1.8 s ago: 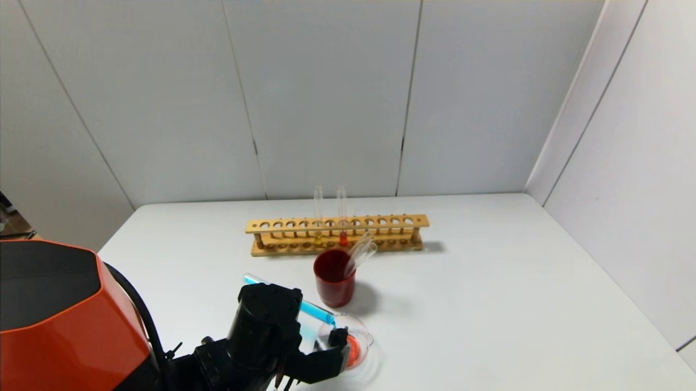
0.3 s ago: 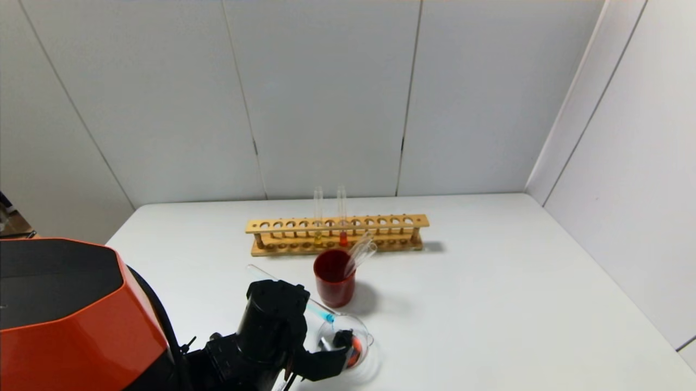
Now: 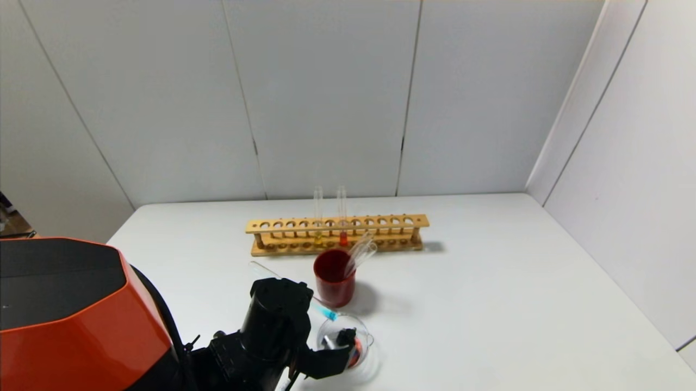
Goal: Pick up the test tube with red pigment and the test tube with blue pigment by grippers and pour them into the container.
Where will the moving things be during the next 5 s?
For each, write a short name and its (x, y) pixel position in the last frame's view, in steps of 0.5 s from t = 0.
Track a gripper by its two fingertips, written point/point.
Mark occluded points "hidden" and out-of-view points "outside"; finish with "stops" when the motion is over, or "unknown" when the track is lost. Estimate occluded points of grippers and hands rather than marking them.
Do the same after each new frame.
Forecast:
test tube with blue pigment: (293, 291) (294, 291) (294, 292) (294, 294) (295, 296) (296, 296) (296, 276) (291, 251) hidden hidden (331, 229)
robot's left gripper: (304, 291)/(301, 298) (306, 292)/(303, 299) (304, 293)/(301, 300) (304, 296)/(300, 302) (306, 299)/(302, 305) (307, 299)/(303, 306) (304, 280)/(302, 287) (299, 229)/(303, 236) (283, 168)/(291, 172) (299, 186)/(307, 188) (327, 207)/(336, 208)

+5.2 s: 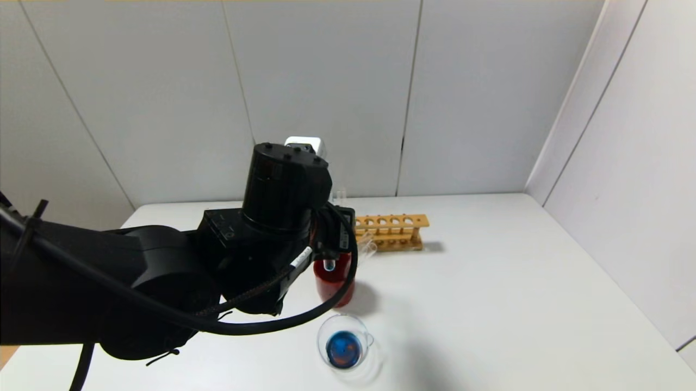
test tube with blue pigment: (331, 229) (331, 229) (331, 229) hidden hidden hidden (332, 255) stops
robot's left gripper: (326, 209)/(335, 210) (326, 209)/(335, 210) (327, 215)/(335, 215) (330, 230)/(338, 231) (327, 234)/(345, 236) (311, 226)/(360, 233) (251, 168)/(312, 174) (70, 128)/(162, 127) outside outside outside

